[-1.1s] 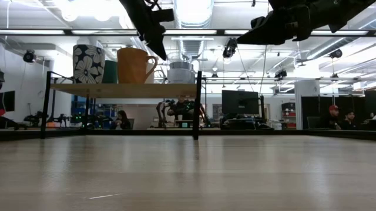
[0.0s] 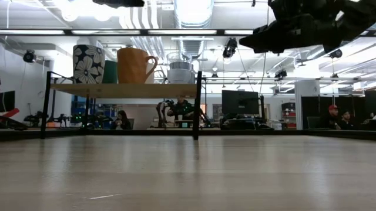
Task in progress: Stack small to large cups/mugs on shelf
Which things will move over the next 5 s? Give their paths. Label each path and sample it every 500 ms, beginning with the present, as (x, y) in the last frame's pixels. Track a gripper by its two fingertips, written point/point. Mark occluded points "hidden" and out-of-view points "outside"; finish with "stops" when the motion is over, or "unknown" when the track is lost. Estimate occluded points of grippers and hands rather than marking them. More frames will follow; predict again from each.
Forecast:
robot's left gripper: outside (115, 2)/(115, 2) outside (46, 7)/(46, 7) (31, 15)/(31, 15) (32, 20)/(32, 20) stops
robot's right gripper: (239, 41)/(239, 41) (244, 48)/(244, 48) (261, 45)/(261, 45) (269, 46)/(269, 46) (279, 47)/(279, 47) (280, 44)/(280, 44) (290, 26)/(290, 26) (289, 30)/(289, 30) (293, 52)/(293, 52) (296, 50)/(296, 50) (296, 51)/(296, 51)

